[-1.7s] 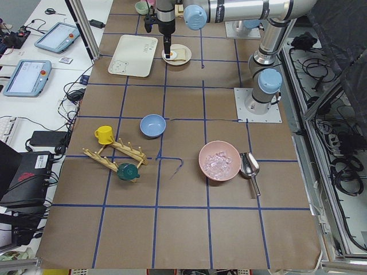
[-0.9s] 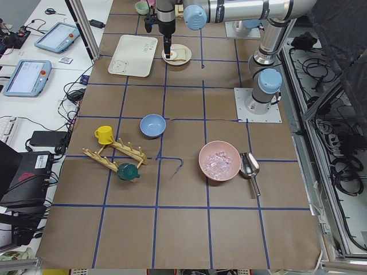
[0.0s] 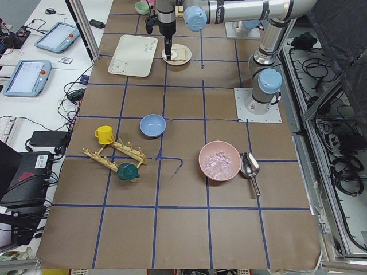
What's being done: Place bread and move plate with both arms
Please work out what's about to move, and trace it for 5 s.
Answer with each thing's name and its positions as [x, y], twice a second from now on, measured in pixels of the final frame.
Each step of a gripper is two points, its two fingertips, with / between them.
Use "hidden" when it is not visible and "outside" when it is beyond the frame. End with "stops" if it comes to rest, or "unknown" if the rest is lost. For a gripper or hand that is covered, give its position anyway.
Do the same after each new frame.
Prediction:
robot's right gripper: outside outside outside outside [177, 2]/outside [180, 13]/[181, 5] [184, 13]/[185, 8] [185, 13]/[186, 9] [187, 13]/[187, 10] [187, 13]/[187, 11] [186, 8]/[186, 8]

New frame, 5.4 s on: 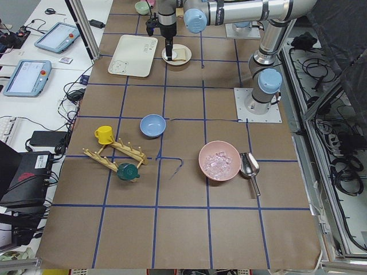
bread slice with brown crust: [179, 9] [179, 9] [179, 13] [179, 22] [179, 32] [178, 42] [177, 50] stops
robot's left gripper: [170, 62]/[171, 50] [170, 62]/[170, 50] [170, 62]/[170, 50] [169, 61]/[170, 50] [169, 61]/[169, 50] [169, 61]/[169, 50] [169, 61]/[169, 50] [169, 62]/[169, 50] [169, 63]/[169, 52] [169, 69]/[169, 57] [163, 69]/[164, 58]
robot's right gripper: [186, 3]/[186, 3] outside [180, 4]/[180, 4] [185, 24]/[185, 24] [181, 36]/[181, 36] [176, 45]/[176, 45] [175, 47]/[175, 47] [173, 47]/[174, 42] [169, 23]/[171, 15] [173, 7]/outside [177, 3]/outside

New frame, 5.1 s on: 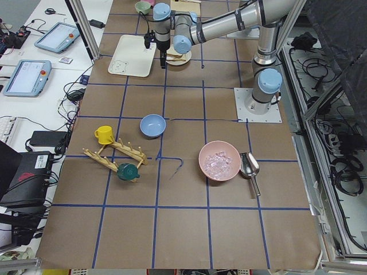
white round plate: [177, 54] [177, 54] [177, 54] [177, 54] [173, 53] [166, 46] [156, 44] [143, 47] [132, 51] stops
bread slice with brown crust: [175, 52] hidden hidden hidden hidden hidden hidden hidden hidden hidden [130, 49]
pale bread slice: [178, 54] hidden hidden hidden hidden hidden hidden hidden hidden hidden [135, 54]
fried egg: [171, 55] hidden hidden hidden hidden hidden hidden hidden hidden hidden [128, 54]
robot's left gripper: [164, 69]/[164, 58] [167, 70]/[168, 59] [172, 70]/[172, 62] [174, 70]/[174, 63] [172, 66]/[172, 65] [167, 57]/[167, 56] [154, 54]/[154, 54] [137, 58]/[137, 58] [131, 60]/[131, 60] [132, 62]/[133, 51] [136, 56]/[136, 43]
robot's right gripper: [176, 2]/outside outside outside stops

